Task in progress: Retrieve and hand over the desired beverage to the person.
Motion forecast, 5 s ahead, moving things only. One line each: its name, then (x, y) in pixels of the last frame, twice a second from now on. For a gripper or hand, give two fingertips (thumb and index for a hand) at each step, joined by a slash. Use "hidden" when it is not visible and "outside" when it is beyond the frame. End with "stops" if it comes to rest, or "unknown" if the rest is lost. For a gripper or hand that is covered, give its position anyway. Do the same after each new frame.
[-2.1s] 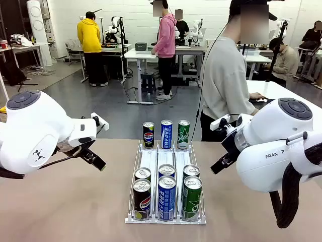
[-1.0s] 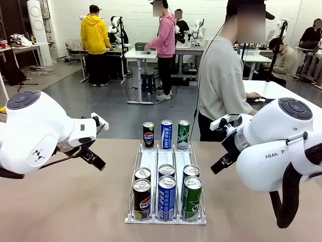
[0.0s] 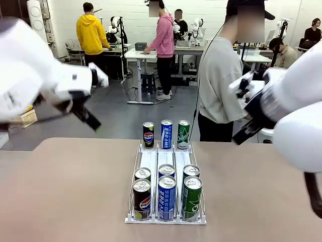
black serving tray: hidden hidden hidden (267, 104) (264, 99) (257, 99) (251, 101) (243, 101) (211, 100) (192, 99) (183, 99)
hand on the left: outside outside outside (284, 110)/(286, 116) (276, 102)/(279, 107) (263, 101)/(265, 108) (249, 103)/(251, 110) (227, 101)/(225, 106) (186, 96)/(184, 101) (162, 92)/(160, 98) (151, 91)/(150, 97)
hand on the right: outside outside outside (253, 93)/(257, 94) (251, 86)/(250, 90) (251, 85)/(250, 90) (255, 88)/(255, 93) (258, 91)/(258, 96) (235, 93)/(235, 99) (222, 94)/(220, 100) (219, 95)/(216, 102)
robot's left gripper: (99, 131)/(83, 116) (96, 95)/(78, 80) (93, 98)/(77, 86) (33, 56)/(23, 60) (8, 67)/outside outside outside stops
robot's right gripper: (255, 127)/(235, 142) (278, 100)/(252, 117) (277, 109)/(255, 125) outside outside outside outside outside stops

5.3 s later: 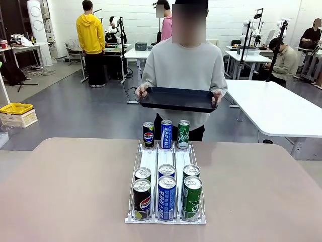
black serving tray: (178, 99) (168, 97) (162, 95) (162, 96) (168, 95) (173, 96) (177, 95) (180, 95) (182, 95) stops
black Pepsi can: (148, 135) (148, 135) (148, 135) (148, 135) (148, 135) (148, 135) (148, 135) (148, 135) (148, 135) (149, 131) (147, 111)
hand on the left: (144, 90)/(144, 96) (132, 88)/(133, 94) (124, 88)/(126, 94) (124, 88)/(125, 94) (131, 88)/(132, 93) (136, 89)/(137, 94) (141, 106)/(138, 112) (147, 118)/(140, 124) (152, 126)/(142, 131) (155, 127)/(143, 130) (155, 108)/(142, 110)
hand on the right: (217, 96)/(214, 103) (207, 91)/(205, 98) (200, 88)/(198, 96) (199, 89)/(197, 97) (206, 89)/(203, 96) (209, 91)/(207, 98) (213, 91)/(210, 98) (215, 90)/(213, 97) (217, 90)/(214, 97) stops

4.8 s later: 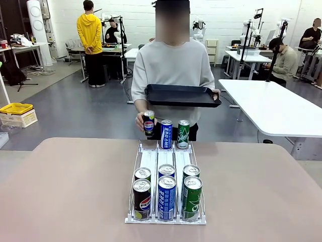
black serving tray: (183, 96) (183, 95) (182, 96) (183, 95) (185, 95) (185, 95) (184, 96) (178, 97) (169, 98) (165, 97) (162, 96)
black Pepsi can: (149, 124) (145, 92) (149, 73) (148, 79) (148, 103) (150, 133) (150, 136) stops
hand on the left: (156, 120)/(143, 123) (153, 90)/(139, 91) (156, 73)/(143, 71) (156, 78)/(142, 76) (155, 101)/(142, 100) (156, 130)/(144, 131) (154, 130)/(143, 132) (139, 109)/(137, 117) (132, 93)/(133, 99) outside outside
hand on the right: (218, 91)/(215, 98) (218, 91)/(215, 98) (218, 92)/(214, 99) (218, 91)/(215, 99) (219, 91)/(216, 98) (219, 91)/(216, 98) (219, 91)/(216, 99) (214, 93)/(211, 101) (205, 92)/(203, 100) (201, 91)/(200, 99) (199, 90)/(197, 97)
robot's left gripper: outside outside outside outside (38, 85)/(19, 79) (84, 124)/(55, 115) (104, 155)/(72, 146) (104, 155)/(73, 146) (108, 160)/(77, 151) (135, 189)/(101, 188) (148, 198)/(116, 202)

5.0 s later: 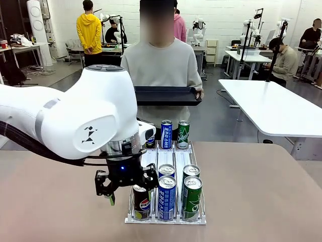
black serving tray: (162, 96) (165, 96) (167, 96) (168, 96) (168, 95) (168, 95) (168, 96) (170, 96) (171, 96) (170, 96) (168, 97)
black Pepsi can: (142, 200) (142, 200) (142, 200) (142, 200) (142, 200) (142, 200) (142, 200) (141, 199) (141, 199) (144, 185) (154, 150)
black Pepsi can: (143, 186) hidden hidden hidden (143, 186) (143, 186) (143, 186) (143, 186) (143, 186) (143, 188) (142, 194)
hand on the right: (199, 90)/(197, 97) (202, 90)/(200, 98) (204, 91)/(202, 98) (205, 91)/(203, 98) (205, 90)/(203, 98) (205, 90)/(203, 98) (206, 91)/(204, 98) (207, 91)/(205, 99) stops
robot's left gripper: (148, 198)/(116, 202) (152, 196)/(120, 196) (157, 196)/(127, 194) (155, 193)/(125, 190) (151, 191)/(122, 188) (150, 190)/(121, 188) (152, 190)/(123, 188) (141, 191)/(138, 191) (146, 191)/(136, 191) (150, 189)/(132, 189) (162, 151)/(141, 148)

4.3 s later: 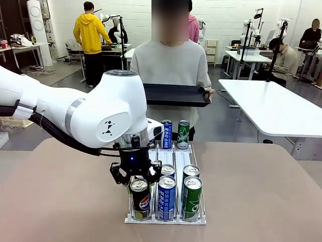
black serving tray: (171, 95) (169, 97) (167, 98) (165, 100) (166, 114) (166, 120) (166, 122) stops
black Pepsi can: (140, 199) (150, 164) (159, 130) (169, 109) (171, 108) (171, 108) (170, 108) (166, 108) (157, 107) (149, 106) (141, 108)
black Pepsi can: (143, 186) (142, 192) (142, 197) stops
hand on the left: outside outside (129, 86)/(129, 98) (125, 85)/(126, 98) (118, 99)/(119, 114) (118, 101)/(118, 121) (116, 102)/(117, 123) (113, 103)/(116, 124) stops
hand on the right: (211, 91)/(206, 98) (210, 91)/(206, 100) (208, 90)/(205, 101) (210, 89)/(207, 104) (217, 99)/(213, 118) (221, 104)/(216, 124) stops
robot's left gripper: (146, 191)/(135, 191) (156, 171)/(137, 169) (169, 120)/(148, 117) (182, 96)/(161, 96) (181, 98)/(161, 97) (181, 98)/(161, 97) (181, 98)/(161, 97) (171, 93)/(153, 92) (151, 86)/(135, 86) (150, 91)/(135, 91) (149, 101)/(135, 100)

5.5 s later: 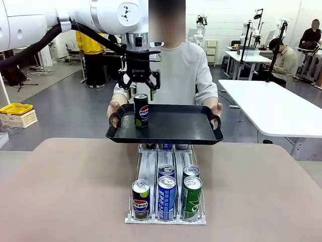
black serving tray: (165, 124) (166, 123) (166, 118) (167, 100) (169, 94) (171, 97) (173, 99) (179, 99) (188, 98) (190, 98) (192, 99)
black Pepsi can: (141, 110) (143, 109) (143, 104) (146, 88) (150, 84) (153, 87) (156, 90) (163, 90) (172, 89) (174, 89) (176, 90)
hand on the left: (114, 104)/(115, 126) (115, 102)/(117, 124) (115, 98)/(117, 119) (121, 84)/(123, 101) (128, 81)/(130, 95) (132, 87)/(132, 99) (135, 93)/(135, 103) (147, 105)/(144, 114) (164, 123)/(157, 131) (169, 127)/(159, 131) (173, 131)/(160, 131)
hand on the right: (219, 106)/(214, 128) (220, 105)/(216, 126) (218, 101)/(214, 122) (215, 88)/(211, 103) (210, 87)/(207, 98) (210, 91)/(207, 100) (209, 94)/(206, 102) (214, 95)/(211, 102) (222, 93)/(219, 101) (225, 94)/(221, 102) (227, 94)/(223, 102)
robot's left gripper: (151, 100)/(131, 99) (153, 99)/(129, 98) (155, 65)/(126, 65) (123, 83)/(91, 81) (81, 127)/(50, 124) (81, 126)/(49, 123) (78, 116)/(50, 113) (12, 59)/(7, 66) outside outside outside

